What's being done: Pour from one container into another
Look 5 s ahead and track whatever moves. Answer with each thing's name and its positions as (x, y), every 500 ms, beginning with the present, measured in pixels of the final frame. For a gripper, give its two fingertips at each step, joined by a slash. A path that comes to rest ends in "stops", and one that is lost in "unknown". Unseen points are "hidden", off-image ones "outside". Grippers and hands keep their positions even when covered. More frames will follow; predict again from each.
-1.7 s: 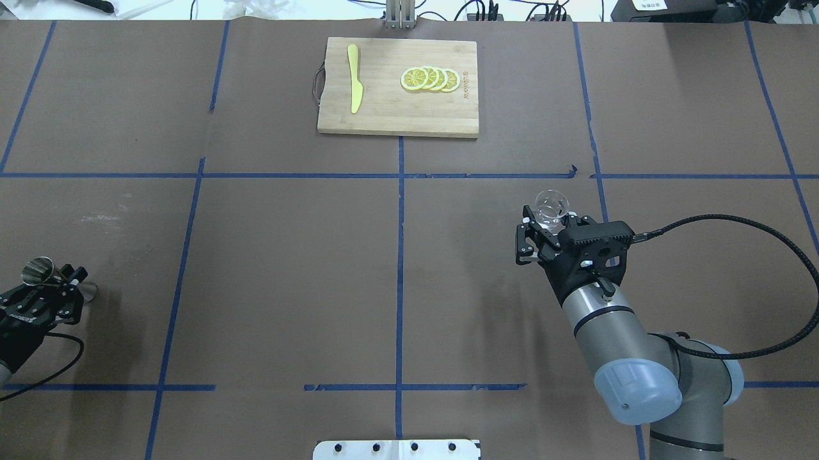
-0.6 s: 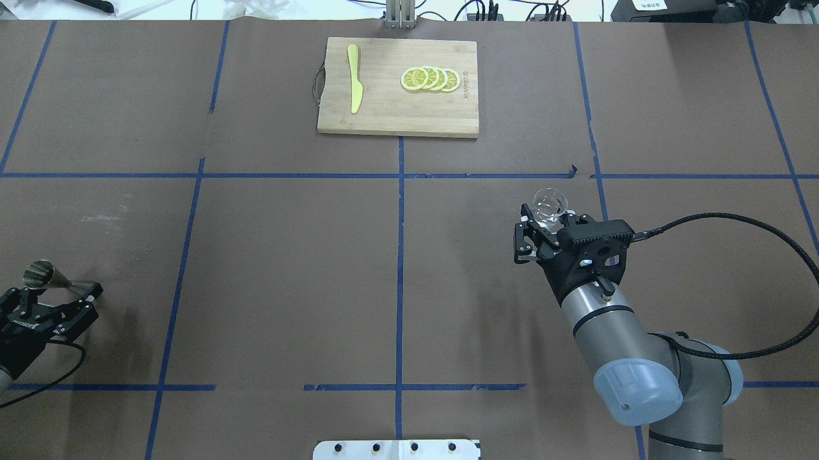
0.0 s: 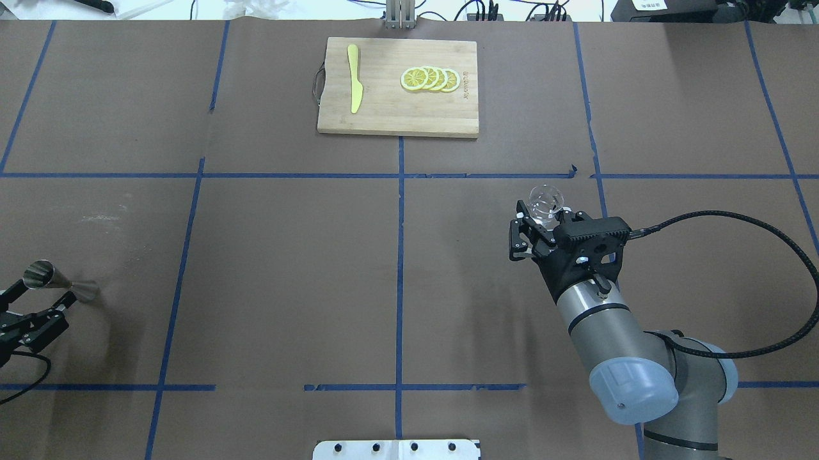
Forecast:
small clear glass cup: (544, 204) (545, 204) (545, 204) (547, 206) (554, 211) (569, 221) (584, 231) (599, 246) (604, 258) stops
robot's left gripper: (29, 284)/(73, 296) (27, 301)/(69, 315) outside/(34, 317) outside outside outside outside outside stops
robot's right gripper: (520, 204)/(549, 201) (521, 204)/(549, 201) (521, 204)/(550, 200) (523, 205)/(551, 201) (529, 209)/(557, 206) (538, 219)/(564, 216) (567, 228)/(592, 225) (585, 240)/(610, 237) (582, 253)/(607, 249) stops

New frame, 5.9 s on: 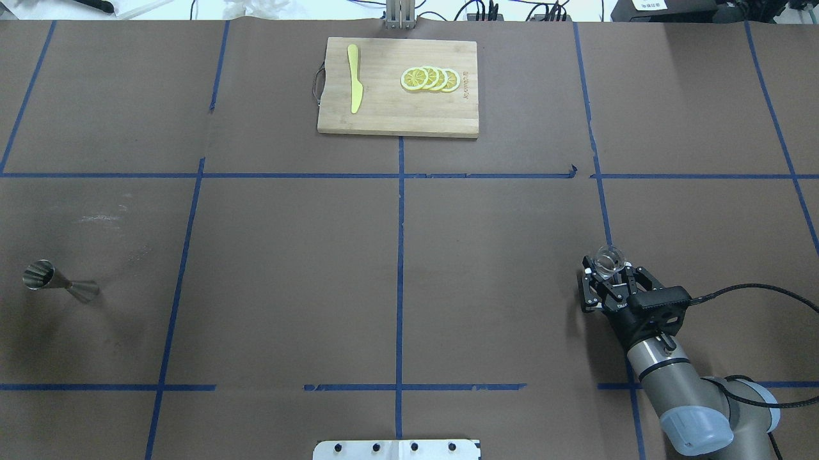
robot's right gripper: (585, 260)/(612, 255) (580, 263)/(618, 256) (580, 266)/(623, 259) (584, 276)/(629, 268) (603, 301)/(649, 289) (671, 314)/(714, 299) (736, 304)/(776, 290) (744, 237)/(784, 226) (741, 162)/(782, 148) (773, 191)/(806, 177) outside

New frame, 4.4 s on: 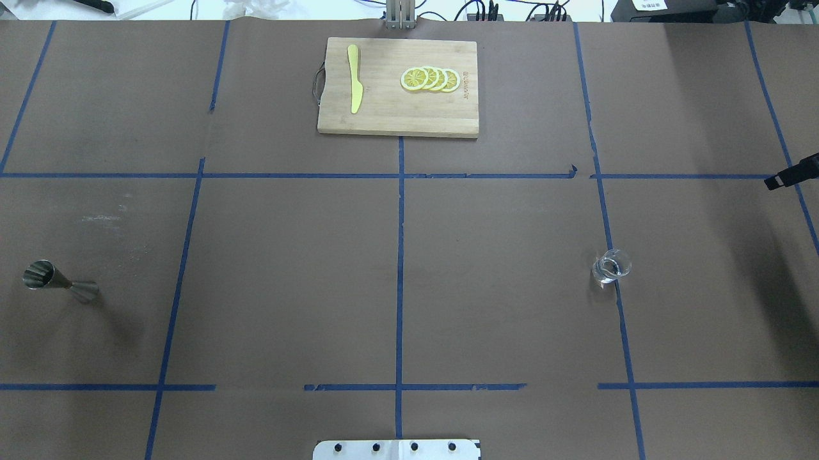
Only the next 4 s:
robot's right gripper: (769, 188)/(802, 173) (814, 184)/outside outside outside outside outside outside outside outside

